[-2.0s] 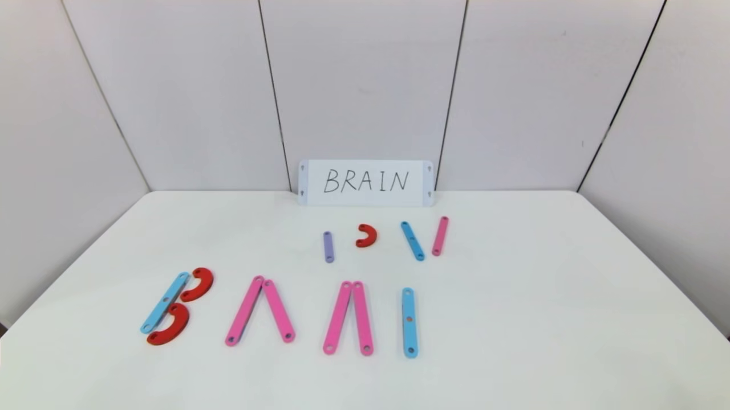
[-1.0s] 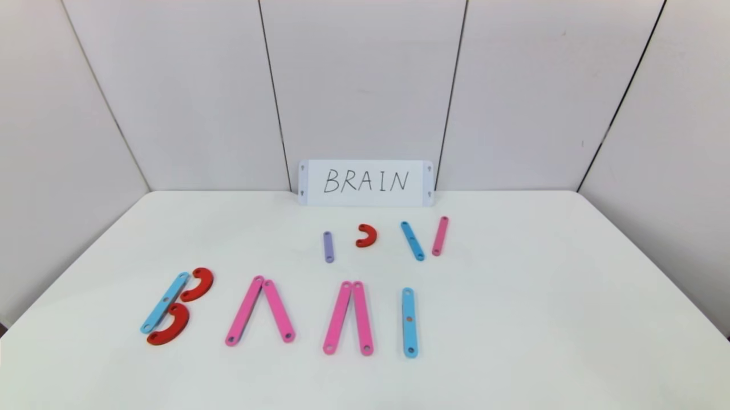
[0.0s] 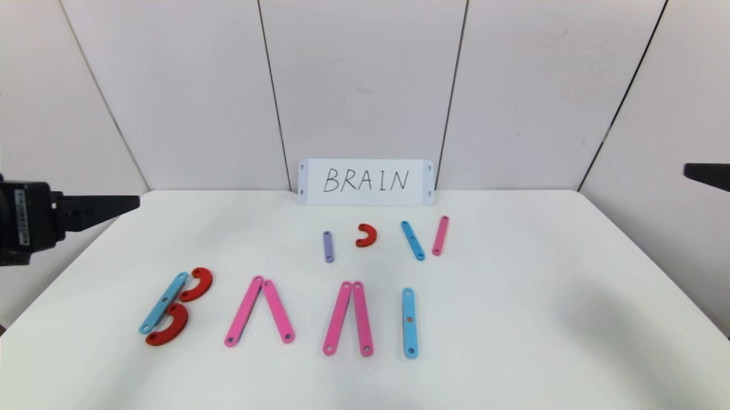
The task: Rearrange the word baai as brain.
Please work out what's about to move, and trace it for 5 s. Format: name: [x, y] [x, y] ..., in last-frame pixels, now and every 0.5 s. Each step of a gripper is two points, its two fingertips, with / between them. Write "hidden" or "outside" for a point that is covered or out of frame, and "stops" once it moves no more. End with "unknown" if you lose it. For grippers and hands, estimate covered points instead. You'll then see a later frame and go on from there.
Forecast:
long pink strip: [244, 311] [244, 311] [244, 311] [244, 311] [244, 311] [244, 311] [244, 311] [239, 311] [236, 298] [234, 282] [236, 259]
robot's left gripper: [64, 199]/[135, 201] [141, 206]/[199, 213] [160, 247]/[214, 259] [172, 280]/[224, 294] [194, 297]/[243, 310] [207, 298]/[254, 311] [211, 300]/[256, 313] [227, 306]/[246, 312] [235, 308]/[242, 311] [232, 282]/[239, 284] [226, 241]/[233, 242]
robot's right gripper: [693, 165]/outside [575, 190]/[624, 185] [551, 208]/[595, 203] [547, 215]/[590, 210] [544, 219]/[588, 214] [544, 223]/[587, 218] stops

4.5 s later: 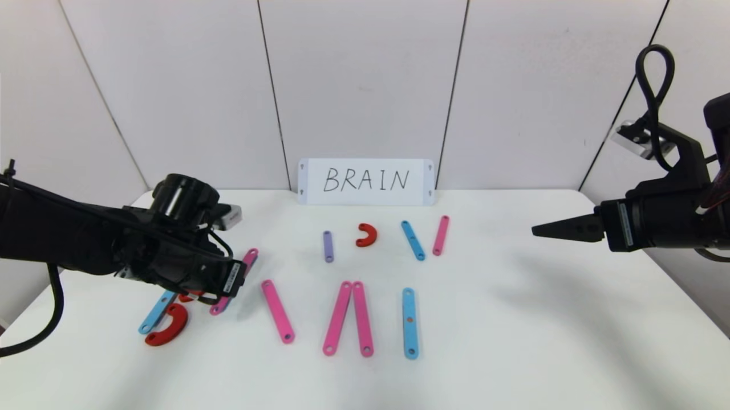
long pink strip: [234, 281] [236, 257] [239, 233] [238, 235] [235, 232] [232, 232] [225, 229] stops
robot's left gripper: [231, 279]/[238, 280] [227, 238]/[234, 239] [237, 229]/[243, 229] [235, 235]/[241, 236] [235, 230]/[240, 232] [230, 230]/[248, 236] [223, 227]/[257, 238] [223, 226]/[257, 237] [215, 218]/[254, 222] [208, 237]/[257, 230] [222, 265]/[277, 251]

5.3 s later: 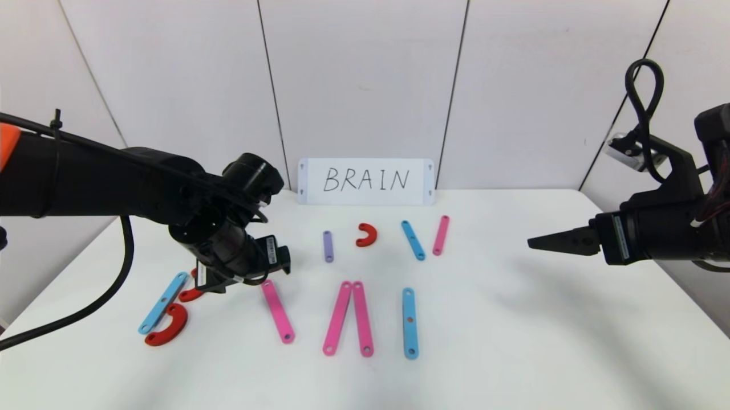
long pink strip: [277, 311] [277, 311] [277, 311] [272, 311] [268, 312] [278, 292] [298, 257] [321, 231] [352, 236] [375, 242] [385, 247]
robot's left gripper: [225, 287]/[283, 270] [234, 304]/[291, 290] [238, 314]/[294, 301] [253, 313]/[280, 307] [262, 311]/[270, 309] [265, 275]/[273, 274] [293, 231]/[300, 232] [321, 221]/[328, 222] [355, 229]/[361, 230] [375, 234]/[381, 235] [384, 244]/[390, 246]
robot's right gripper: [539, 240]/[581, 232] [539, 241]/[581, 233] [539, 242]/[582, 234] [539, 242]/[581, 234] [539, 242]/[581, 234] [539, 245]/[582, 236] [545, 243]/[588, 236] [561, 221]/[600, 220] stops

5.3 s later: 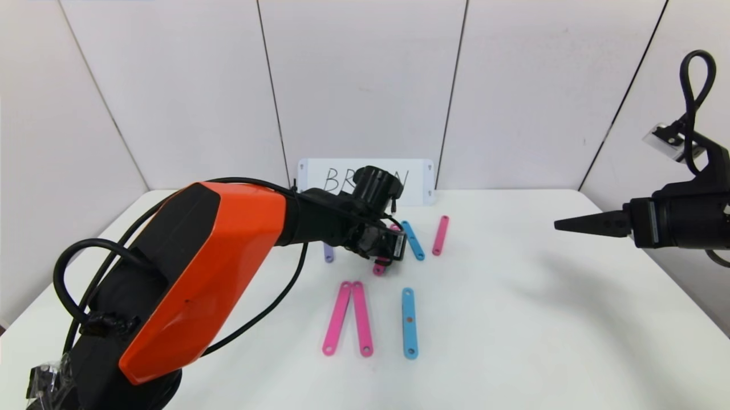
robot's left gripper: [384, 246]/[390, 247] [379, 244]/[393, 247] [367, 240]/[408, 248] [366, 234]/[409, 241] [349, 210]/[394, 214] [306, 205]/[351, 213] [257, 208]/[302, 218] [230, 196]/[276, 203] [213, 191]/[260, 196] [191, 205]/[235, 206] [193, 222]/[234, 222]
robot's right gripper: [565, 223]/[602, 222] [565, 223]/[602, 222] [565, 223]/[603, 222] [566, 223]/[603, 222] [567, 224]/[604, 222] [562, 228]/[598, 225] [558, 231]/[594, 228] [556, 233]/[592, 229] [555, 235]/[591, 231] stops

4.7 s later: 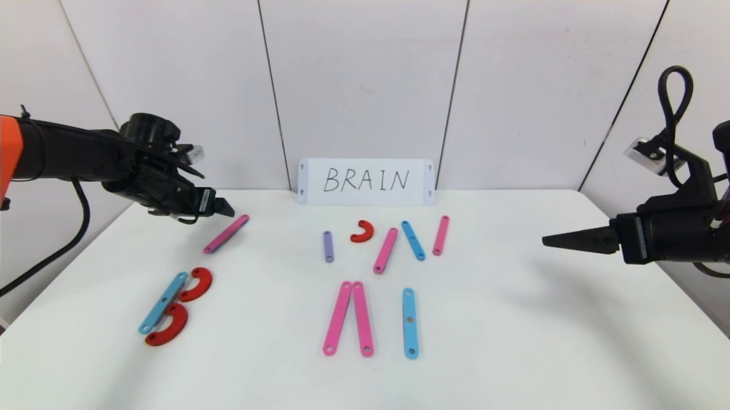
long pink strip: [226, 233] [226, 233] [226, 233] [226, 233] [225, 235] [223, 235] [215, 250] [215, 269] [224, 285] [231, 300] [234, 307]
robot's left gripper: [189, 213]/[231, 213] [197, 226]/[237, 227] [204, 233]/[243, 233] [216, 233]/[235, 233] [223, 235]/[229, 235] [220, 235]/[227, 235] [207, 249]/[215, 249] [218, 281]/[226, 281] [222, 295]/[230, 295] [229, 298]/[237, 298] [232, 307]/[240, 307]

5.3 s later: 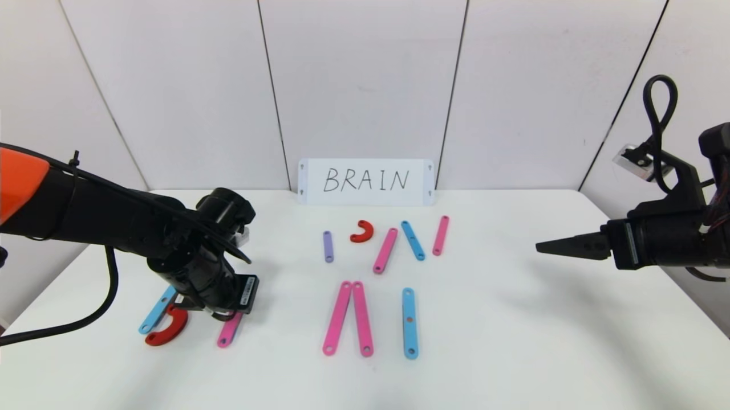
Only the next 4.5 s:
robot's left gripper: [227, 307]/[245, 308] [212, 304]/[263, 306] [221, 262]/[273, 263] [255, 211]/[304, 217] [292, 208]/[336, 217] [319, 216]/[361, 228] [337, 217]/[377, 229] [339, 223]/[379, 233] [340, 226]/[379, 235] [352, 230]/[369, 234]

